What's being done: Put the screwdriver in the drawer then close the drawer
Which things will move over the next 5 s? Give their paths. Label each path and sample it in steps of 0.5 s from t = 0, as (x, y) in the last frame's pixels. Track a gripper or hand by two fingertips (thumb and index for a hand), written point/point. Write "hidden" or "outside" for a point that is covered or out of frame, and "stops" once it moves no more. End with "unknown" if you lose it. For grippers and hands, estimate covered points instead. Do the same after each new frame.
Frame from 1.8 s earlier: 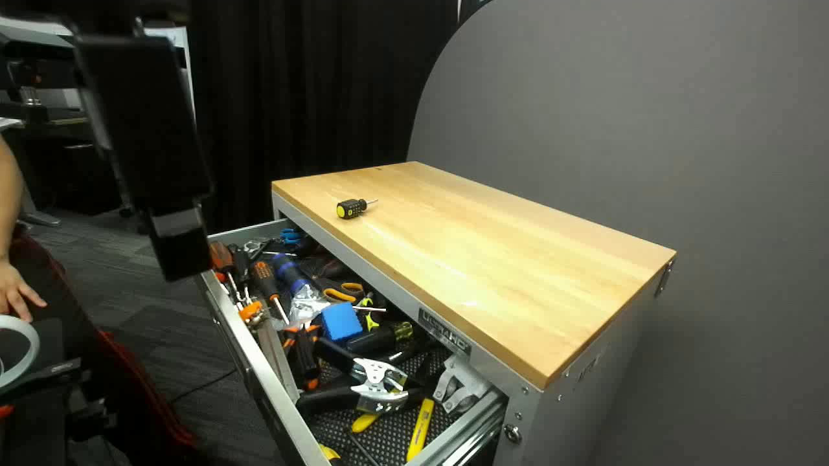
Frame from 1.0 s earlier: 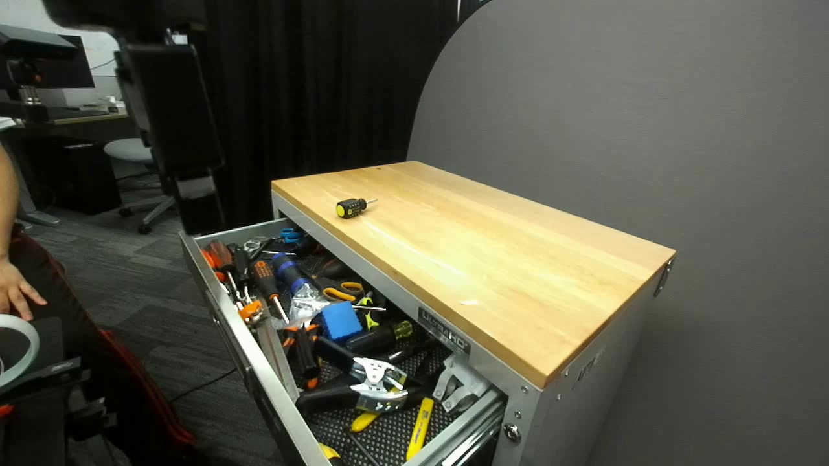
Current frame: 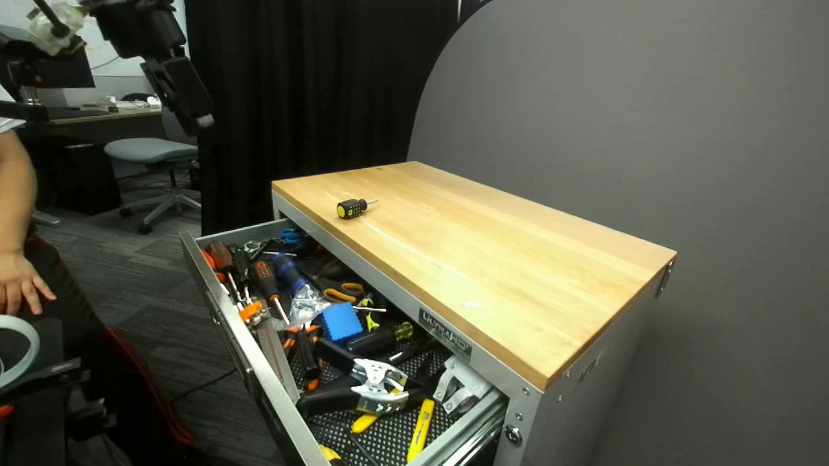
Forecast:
stubby black and yellow screwdriver: (354, 208) (354, 208) (354, 208) (354, 208) (355, 208) (359, 213) (342, 223) (302, 238) (281, 266) hidden hidden
gripper: (218, 141)/(199, 135) (286, 158)/(269, 137) (323, 190)/(305, 166) (363, 205)/(341, 183) (363, 215)/(349, 202) (375, 216)/(366, 209) (358, 228)/(348, 224) (321, 242)/(310, 238) (297, 257)/(287, 251) (305, 259)/(280, 244) (270, 324)/(244, 298)

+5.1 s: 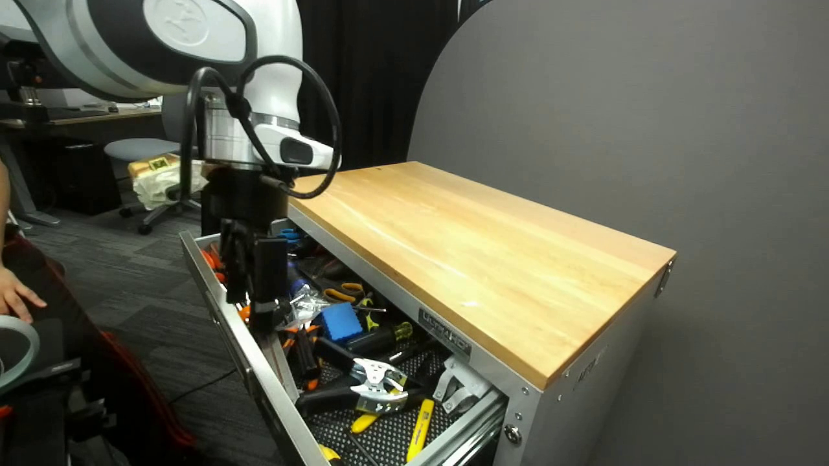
stubby black and yellow screwdriver: hidden hidden (271, 315) (286, 309) (306, 302) hidden hidden hidden hidden hidden hidden
metal tool drawer with black front: (334, 352) (334, 352) (334, 352) (345, 348) (361, 342) (376, 332) (381, 329) stops
gripper: (262, 332)/(238, 305) (205, 395)/(188, 357) (218, 396)/(214, 379) (245, 372)/(245, 371) (274, 349)/(275, 348) (320, 300)/(320, 299) (348, 270)/(348, 270) (350, 278)/(350, 277) (317, 298)/(317, 297) (318, 305)/(318, 305) (330, 306)/(329, 306)

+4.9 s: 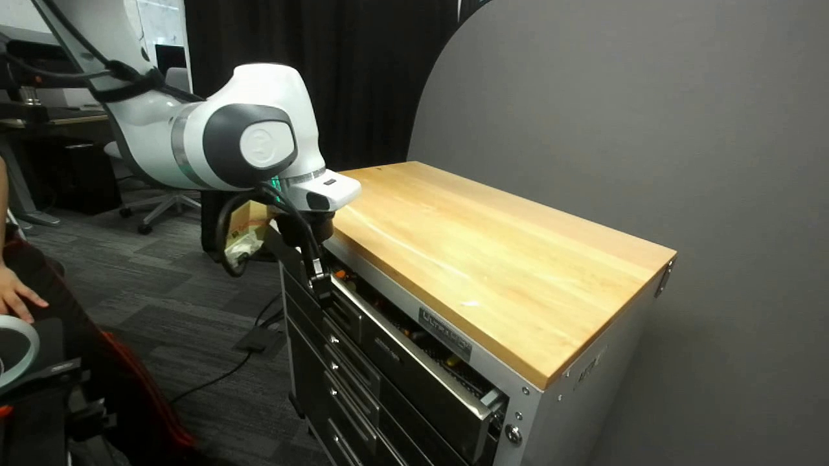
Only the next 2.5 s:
human hand: (48, 306)/(32, 322) (48, 306)/(32, 322) (47, 306)/(31, 322) (46, 307)/(30, 322) (48, 292)/(32, 304) (52, 274)/(36, 282)
gripper: (327, 307)/(327, 306) (335, 303)/(335, 302) (342, 293)/(342, 293) (347, 286)/(347, 285) (350, 245)/(340, 235) (317, 166)/(285, 162)

